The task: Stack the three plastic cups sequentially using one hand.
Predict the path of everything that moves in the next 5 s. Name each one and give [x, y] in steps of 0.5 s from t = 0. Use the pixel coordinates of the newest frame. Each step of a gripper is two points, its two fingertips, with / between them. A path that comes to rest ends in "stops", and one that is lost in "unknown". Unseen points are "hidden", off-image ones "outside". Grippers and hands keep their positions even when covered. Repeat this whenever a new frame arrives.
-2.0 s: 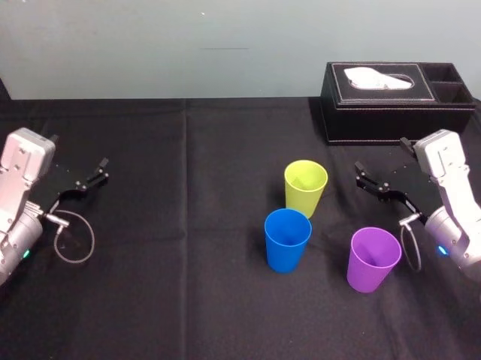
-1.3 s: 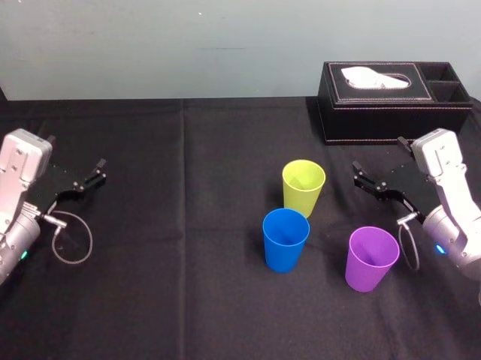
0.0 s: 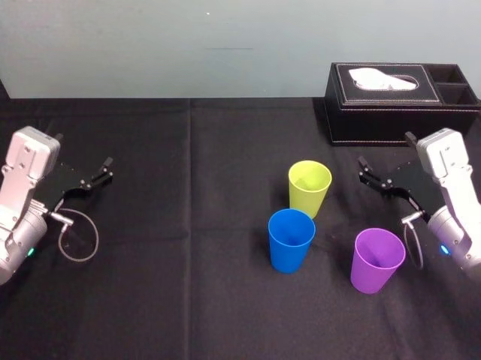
purple plastic cup: [377, 260] [377, 260] [377, 260] [377, 260] [377, 260] [377, 260] [377, 260] [377, 260] [377, 260] [376, 260] [371, 245]
robot's right gripper: [361, 157]/[404, 136] [390, 166]/[436, 145] [417, 225]/[461, 200] [411, 285]/[448, 254] [389, 300]/[424, 266] [374, 287]/[411, 258] [361, 272]/[399, 246] [351, 262]/[389, 237] [344, 261]/[383, 236] [348, 258]/[379, 238] [344, 247]/[372, 226]

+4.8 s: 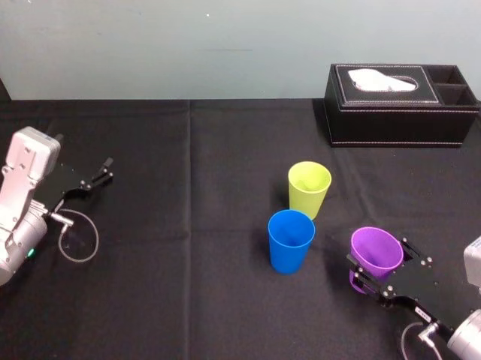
purple plastic cup: [375, 259] [366, 223] [343, 191] [320, 159] [314, 156] [309, 163] [307, 166] [307, 175] [307, 184] stops
robot's right gripper: [347, 256]/[375, 236] [337, 218]/[364, 197] [312, 166]/[338, 145] [292, 151]/[318, 132] [290, 153]/[315, 134] [288, 160]/[313, 142] [288, 165]/[313, 147] [289, 164]/[313, 146] [285, 167]/[318, 143] [297, 170]/[332, 144] [345, 227]/[378, 197]

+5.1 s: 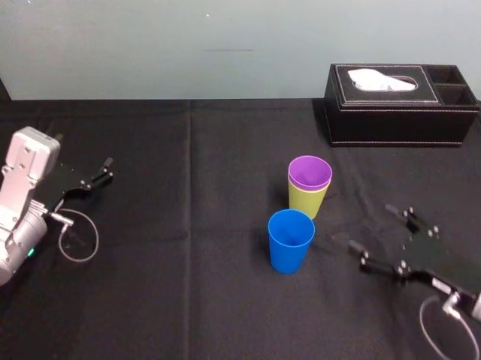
blue plastic cup: [291, 240] [291, 240] [291, 240] [291, 240] [291, 240] [291, 240] [291, 240] [295, 216] [301, 177] [310, 137] [316, 143]
robot's right gripper: [348, 244]/[381, 212] [324, 287]/[353, 250] [297, 278]/[326, 243] [279, 260]/[309, 227] [269, 251]/[300, 220] [264, 244]/[296, 213] [263, 243]/[295, 213] [267, 238]/[291, 214] [271, 190]/[296, 167] [284, 133]/[311, 114] [291, 139]/[317, 122]

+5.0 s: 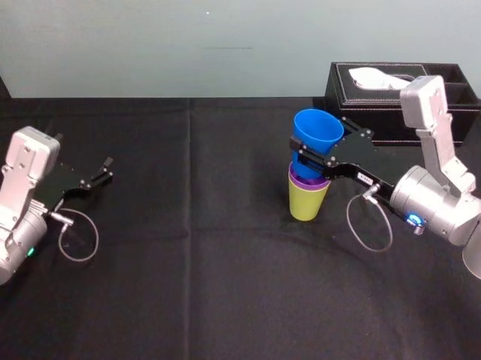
blue plastic cup: [316, 143] [314, 160] [312, 166] [311, 173] [308, 180] stops
robot's right gripper: [291, 139]/[317, 122] [291, 158]/[315, 140] [289, 167]/[313, 149] [285, 170]/[317, 146] [294, 157]/[329, 133] [344, 153]/[387, 136] [360, 165]/[406, 153] stops

